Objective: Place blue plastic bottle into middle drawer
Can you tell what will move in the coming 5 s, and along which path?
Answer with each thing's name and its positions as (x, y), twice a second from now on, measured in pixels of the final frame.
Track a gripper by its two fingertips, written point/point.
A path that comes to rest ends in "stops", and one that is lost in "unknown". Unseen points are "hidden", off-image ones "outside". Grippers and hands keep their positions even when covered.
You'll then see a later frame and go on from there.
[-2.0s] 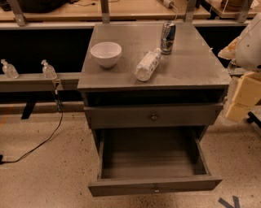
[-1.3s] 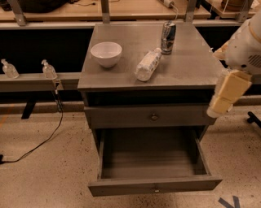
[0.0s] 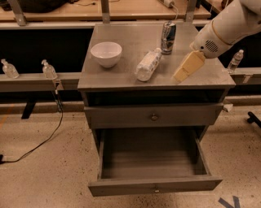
clear plastic bottle with blue and white label: (148, 65) (148, 65) (148, 65) (148, 65) (148, 65) (148, 65) (148, 65) (149, 63) (152, 60) (148, 54) (147, 51)
robot gripper with yellow fingers: (174, 82)/(191, 46) (158, 85)/(178, 49) (142, 89)/(166, 52) (139, 84)/(163, 49) (133, 76)/(159, 42) (126, 70)/(161, 44) (126, 71)/(168, 56) (131, 70)/(166, 61) (142, 67)/(163, 62) (142, 65)/(156, 53) (143, 63)/(155, 49)

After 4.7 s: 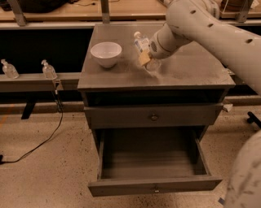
clear plastic bottle with blue and white label: (147, 52) (148, 51) (148, 50) (147, 51) (143, 54) (145, 71) (148, 77) (150, 90) (152, 107) (153, 117) (150, 125)
robot gripper with yellow fingers: (142, 64)/(154, 50) (144, 63)/(156, 48) (146, 62)/(158, 46) (148, 63)/(159, 47) (148, 68)/(159, 52) (159, 86)/(166, 68) (163, 92)/(168, 72) (165, 106)/(169, 86) (168, 123)/(169, 102) (168, 132)/(167, 112) (164, 140)/(162, 120)

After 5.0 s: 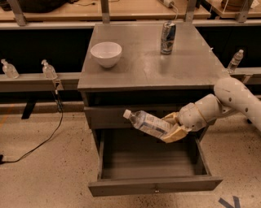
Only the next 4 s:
clear plastic bottle with blue and white label: (150, 125) (149, 127) (152, 134) (158, 143) (160, 146) (159, 147) (157, 148) (158, 152) (162, 158)
robot gripper with yellow fingers: (164, 140)/(162, 120) (163, 142)/(160, 121) (165, 147)/(163, 128) (170, 155)/(168, 136) (172, 157)/(170, 140) (171, 158)/(169, 140) (168, 159)/(166, 142) (170, 162)/(167, 143) (177, 167)/(172, 139)

